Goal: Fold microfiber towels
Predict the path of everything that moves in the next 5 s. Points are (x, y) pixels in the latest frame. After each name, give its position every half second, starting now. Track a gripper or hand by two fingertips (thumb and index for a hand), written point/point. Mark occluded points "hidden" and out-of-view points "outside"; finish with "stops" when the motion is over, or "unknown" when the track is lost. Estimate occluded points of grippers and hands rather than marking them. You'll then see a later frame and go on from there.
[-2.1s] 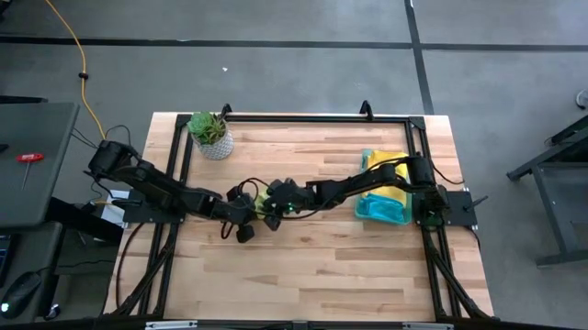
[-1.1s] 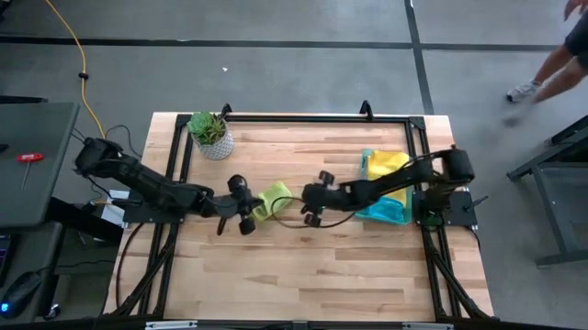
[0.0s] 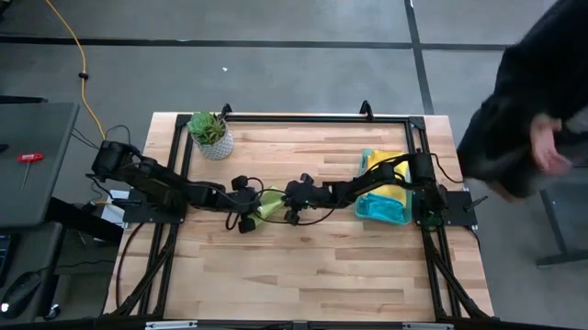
green microfiber towel: (267, 204) (262, 205) (263, 204) (264, 205) (264, 206) (264, 208) (270, 206) (314, 188) (349, 183) (365, 185) (373, 185)
passerby's right hand: (560, 124)/(569, 165) (550, 313)/(582, 295) (520, 267)/(527, 285) outside outside outside outside outside outside outside outside
robot's left gripper: (258, 206)/(258, 206) (250, 203)/(250, 203) (241, 232)/(241, 232) (242, 229)/(242, 229) (244, 221)/(244, 221) (244, 221)/(244, 221) (244, 222)/(244, 222) (246, 217)/(246, 217) (256, 212)/(256, 212) (273, 205)/(273, 205) (273, 208)/(273, 208)
robot's right gripper: (284, 198)/(284, 198) (281, 193)/(281, 193) (281, 194)/(285, 187) (279, 197)/(286, 189) (275, 210)/(281, 203) (275, 211)/(280, 206) (286, 204)/(286, 203) (331, 187)/(331, 187) (369, 181)/(369, 181) (391, 186)/(391, 186) (400, 190)/(400, 190)

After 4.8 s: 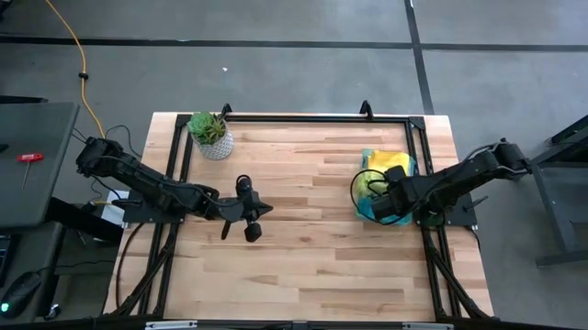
green microfiber towel: (371, 184) (376, 186) (378, 187) (378, 187) (379, 188) hidden hidden hidden (384, 190) stops
robot's left gripper: (273, 208)/(273, 208) (273, 208)/(273, 208) (273, 208)/(273, 208) (273, 208)/(273, 208) (273, 208)/(273, 208) (273, 208)/(273, 208) (248, 200)/(248, 200) (239, 183)/(239, 183) (230, 179)/(230, 179) (226, 182)/(226, 182) (232, 184)/(232, 184)
robot's right gripper: (397, 187)/(397, 187) (396, 189)/(396, 189) (401, 190)/(401, 189) (402, 185)/(411, 184) (383, 174)/(395, 171) (328, 187)/(335, 178) (343, 186)/(346, 180) (363, 172)/(363, 172) (362, 177)/(362, 177) (362, 179)/(362, 179) (361, 184)/(361, 184)

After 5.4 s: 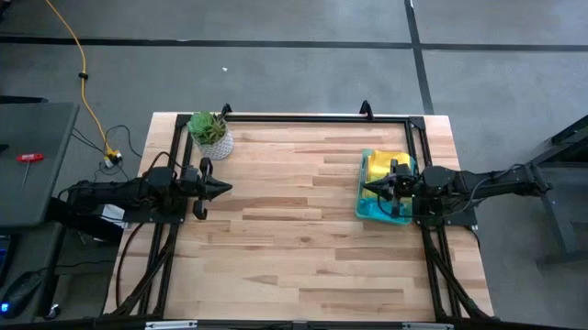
robot's right gripper: (363, 186)/(363, 186) (372, 190)/(372, 190) (369, 199)/(369, 199) stops

